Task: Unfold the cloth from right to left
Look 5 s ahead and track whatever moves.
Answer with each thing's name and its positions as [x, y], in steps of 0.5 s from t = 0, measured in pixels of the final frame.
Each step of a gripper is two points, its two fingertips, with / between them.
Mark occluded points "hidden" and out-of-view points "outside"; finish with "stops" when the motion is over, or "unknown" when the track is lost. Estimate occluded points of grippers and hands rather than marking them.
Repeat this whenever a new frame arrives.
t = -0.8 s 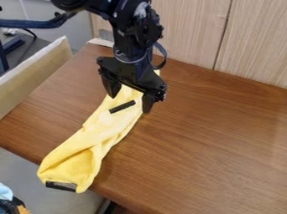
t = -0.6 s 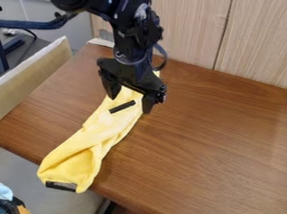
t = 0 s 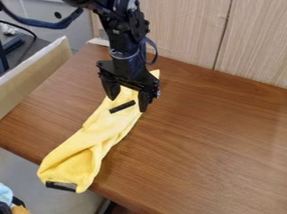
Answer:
yellow cloth: [102, 130] [102, 130] [103, 130] [103, 130] [103, 130] [101, 126] [93, 122] [82, 122] [71, 127] [66, 129] [66, 129]
black robot gripper: [112, 101]/[143, 112] [112, 102]/[138, 112] [116, 108]/[134, 115] [123, 115]/[130, 117] [124, 115]/[130, 117] [103, 97]/[109, 98] [67, 90]/[73, 91] [30, 99]/[36, 99] [11, 109]/[18, 109] [6, 116]/[13, 115] [3, 112]/[18, 112]

